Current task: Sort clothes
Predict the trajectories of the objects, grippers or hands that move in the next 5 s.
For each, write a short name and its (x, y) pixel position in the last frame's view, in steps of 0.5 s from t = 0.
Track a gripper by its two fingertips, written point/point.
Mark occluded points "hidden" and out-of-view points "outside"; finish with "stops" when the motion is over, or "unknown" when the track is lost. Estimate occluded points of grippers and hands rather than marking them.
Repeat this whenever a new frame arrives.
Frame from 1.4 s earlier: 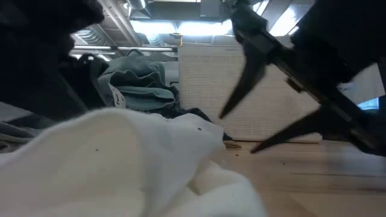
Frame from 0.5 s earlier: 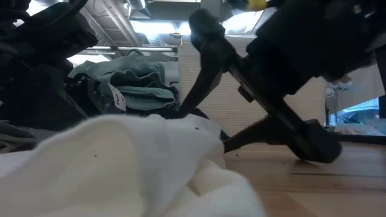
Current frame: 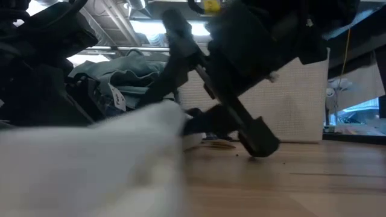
white garment: (93, 164) (124, 114) (155, 64) (184, 28) (210, 44) (224, 74) hidden hidden hidden hidden hidden
gray shorts: (37, 133) (37, 133) (37, 133) (37, 133) (37, 133) (36, 134) (36, 134) (36, 134) (36, 134) (36, 134) (40, 125)
robot's left gripper: (112, 133)/(99, 138) (109, 132)/(96, 137) (107, 120)/(94, 125) (108, 120)/(94, 125) (107, 121)/(94, 126) (103, 128)/(89, 135) (104, 127)/(90, 133) (103, 127)/(90, 133) (102, 128)/(89, 133) (96, 134)/(81, 138) (53, 94)/(30, 93)
robot's right gripper: (163, 164)/(142, 132) (139, 127)/(137, 125) (160, 30)/(160, 29) outside outside (227, 42)/(228, 42) (237, 71)/(239, 68) (234, 47)/(238, 40) (269, 42)/(264, 37) (269, 45)/(266, 43) (268, 9)/(262, 6)

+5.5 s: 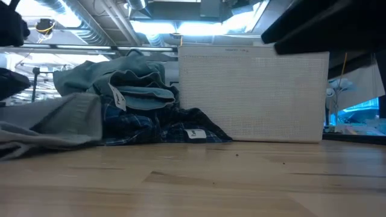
gray shorts: (46, 127) (89, 139) (89, 139) (87, 142) (90, 105) (69, 76) (56, 70) (59, 75) (63, 80) (87, 57) (141, 14)
robot's left gripper: outside (102, 87)/(65, 76) (69, 96)/outside (83, 152)/(42, 163) (42, 72)/(41, 72) outside outside outside outside outside outside
robot's right gripper: (275, 53)/(262, 40) (229, 87)/(220, 64) (215, 80)/(207, 59) (219, 91)/(210, 68) (220, 92)/(211, 70) (233, 127)/(205, 95) (253, 53)/(210, 37) (244, 99)/(209, 56) (191, 82)/(186, 64) outside outside

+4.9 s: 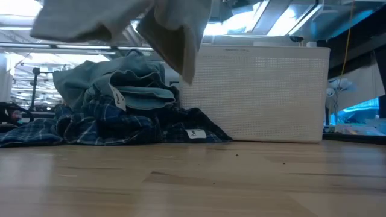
gray shorts: (136, 6) (162, 45) (166, 73) (156, 105) (130, 135) (130, 135) (130, 136) (124, 136) (125, 137) (125, 137) (132, 131)
robot's left gripper: outside outside outside (95, 42)/(94, 41) (108, 63)/(108, 63) (90, 61)/(78, 52) (115, 116)/(114, 115) (129, 122)/(132, 123) (136, 120)/(139, 120) stops
robot's right gripper: outside outside outside (242, 44)/(238, 44) (229, 71)/(221, 67) (238, 66)/(211, 57) (204, 159)/(190, 139) (265, 187)/(220, 164) (116, 135)/(121, 114) (113, 163)/(123, 138) (134, 151)/(136, 144)

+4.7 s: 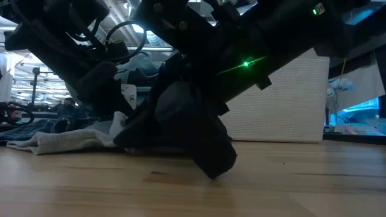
gray shorts: (125, 137) (137, 127) (148, 117) (169, 145) (169, 146) (168, 147) (166, 150) (166, 152) (172, 154) (184, 159) (186, 160)
robot's left gripper: (135, 121)/(138, 122) (133, 122)/(135, 124) (131, 124)/(133, 126) (130, 125)/(132, 126) (128, 125)/(128, 126) (83, 140)/(74, 137) (32, 167)/(3, 157) (67, 113)/(41, 91) (147, 123)/(146, 121) (132, 151)/(134, 154) (127, 106)/(123, 102)
robot's right gripper: (127, 161)/(134, 138) (130, 145)/(130, 143) (142, 76)/(140, 76) (185, 80)/(166, 90) (296, 152)/(237, 129) (291, 152)/(233, 123) outside/(313, 187) (311, 90)/(258, 67) (286, 181)/(244, 137) (383, 210)/(293, 148) (307, 80)/(272, 56)

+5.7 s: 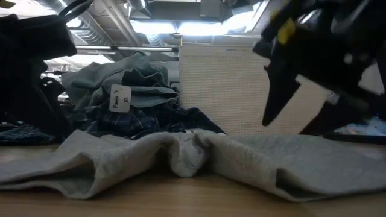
gray shorts: (187, 160) (187, 160) (187, 160) (190, 154) (183, 144) (143, 133) (129, 134) (127, 141) (125, 148) (121, 152) (119, 151)
robot's left gripper: (70, 134)/(62, 133) (83, 130)/(77, 129) (86, 130)/(82, 130) (87, 130)/(82, 129) (95, 120)/(91, 116) (110, 151)/(110, 151) (110, 154)/(109, 154) (88, 138)/(82, 137) (89, 133)/(84, 131) (91, 131)/(87, 130) (91, 132)/(87, 130)
robot's right gripper: (291, 149)/(265, 126) (273, 168)/(249, 139) (256, 167)/(230, 139) (241, 148)/(240, 146) (208, 81)/(207, 80) (175, 65)/(174, 65) (143, 63)/(144, 64) (212, 102)/(197, 93) (268, 141)/(242, 122) (242, 160)/(224, 138) (221, 133)/(219, 131)

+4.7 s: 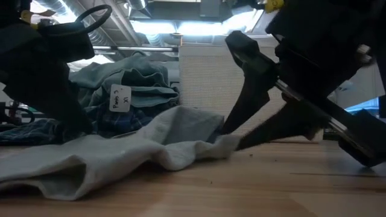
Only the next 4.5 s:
gray shorts: (118, 153) (121, 151) (151, 93) (90, 105) (69, 115) (70, 115) (74, 119) (75, 121) (75, 124) (65, 144)
robot's left gripper: (91, 131)/(87, 130) (91, 132)/(87, 130) (91, 132)/(87, 129) (91, 132)/(87, 130) (66, 120)/(56, 114) (76, 61)/(66, 48) (41, 42)/(12, 18) (56, 52)/(28, 30) (55, 48)/(53, 46) outside
robot's right gripper: (235, 154)/(222, 139) (233, 110)/(233, 109) (202, 5)/(201, 4) outside outside (44, 27)/(44, 24) (58, 40)/(58, 38) (58, 39)/(58, 37) (58, 38)/(58, 36) (164, 84)/(151, 70)

